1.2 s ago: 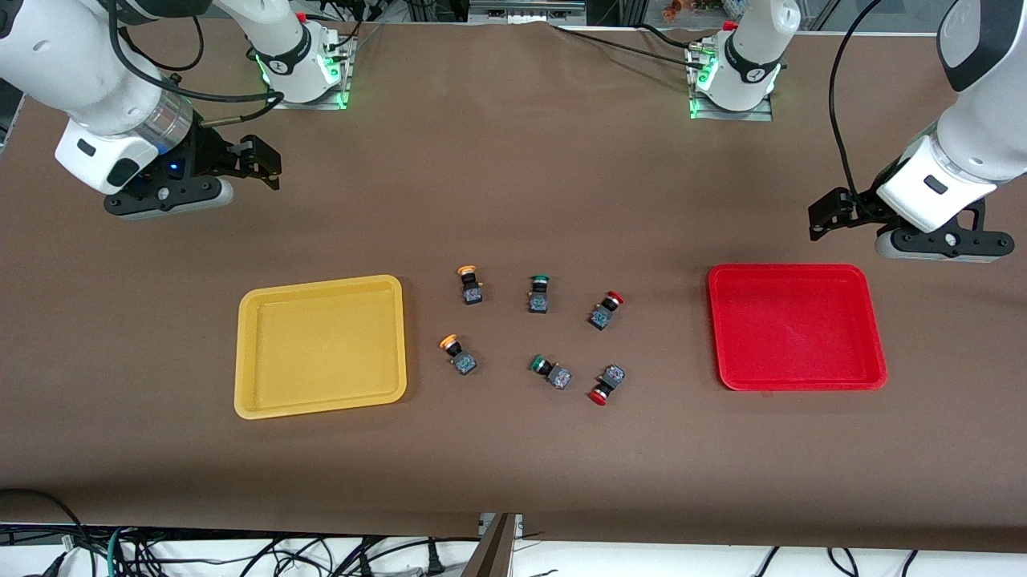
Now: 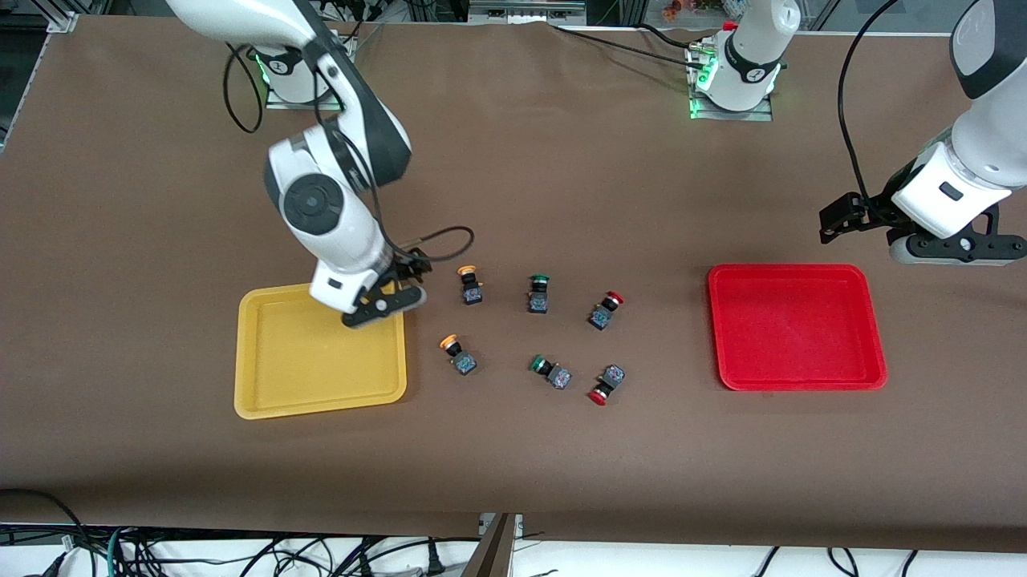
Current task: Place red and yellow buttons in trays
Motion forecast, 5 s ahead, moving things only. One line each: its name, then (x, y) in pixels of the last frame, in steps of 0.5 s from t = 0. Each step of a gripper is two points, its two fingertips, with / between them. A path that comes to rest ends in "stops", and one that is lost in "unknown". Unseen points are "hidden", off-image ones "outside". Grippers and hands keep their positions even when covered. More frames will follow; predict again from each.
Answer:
yellow push button: (459, 354) hidden hidden hidden hidden hidden hidden (332, 349) stops
robot's left gripper: (823, 237)/(884, 239) (773, 258)/(828, 262) (665, 320)/(711, 332) (601, 317)/(642, 334) (594, 304)/(633, 320) (589, 303)/(627, 319) (598, 309)/(614, 316) (688, 305)/(706, 313) (770, 335)/(786, 348) (716, 331)/(745, 362) (635, 350)/(668, 381)
robot's right gripper: (372, 298)/(418, 281) (445, 342)/(484, 323) (444, 357)/(481, 339) (449, 358)/(469, 348) (418, 348)/(435, 339) (326, 362)/(343, 351) (312, 345)/(347, 327) (406, 300)/(449, 289) (449, 288)/(489, 280) (459, 288)/(477, 285) (381, 316)/(400, 310)

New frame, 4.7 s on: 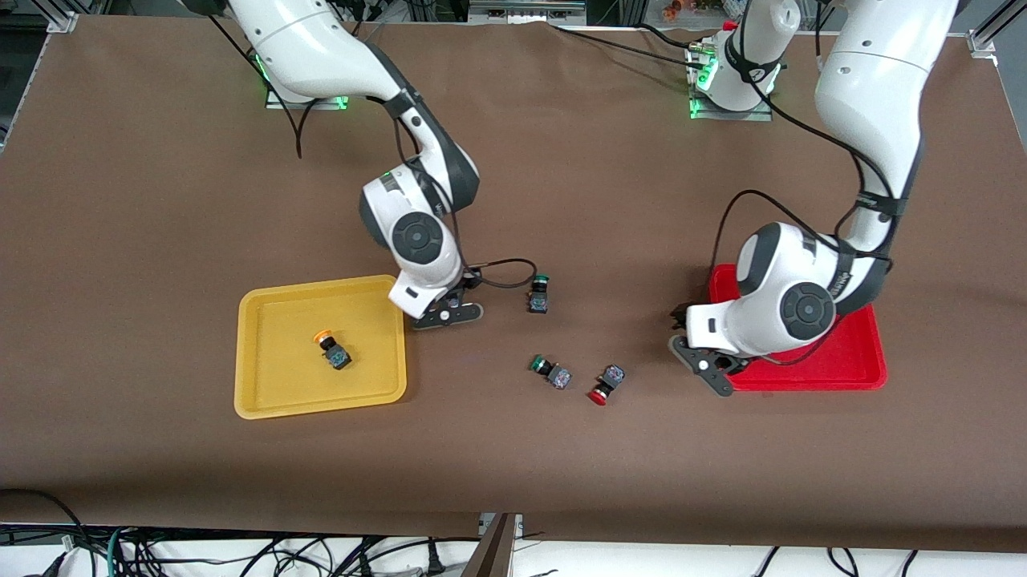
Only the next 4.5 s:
red push button: (607, 385) (607, 385) (607, 385) (608, 381) (615, 367) hidden hidden (810, 338) stops
robot's left gripper: (675, 327)/(708, 360) (616, 364)/(650, 393) (590, 364)/(624, 389) (596, 374)/(617, 389) (649, 341)/(664, 352) (813, 321)/(832, 333) (822, 325)/(849, 343) (825, 320)/(874, 351) (867, 287)/(933, 306) (830, 265)/(896, 270)
robot's right gripper: (441, 293)/(459, 290) (352, 327)/(370, 321) (349, 325)/(385, 314) (295, 286)/(346, 272) (211, 205)/(272, 195) (195, 207)/(256, 198) (190, 207)/(252, 198) (179, 212)/(243, 203) stops

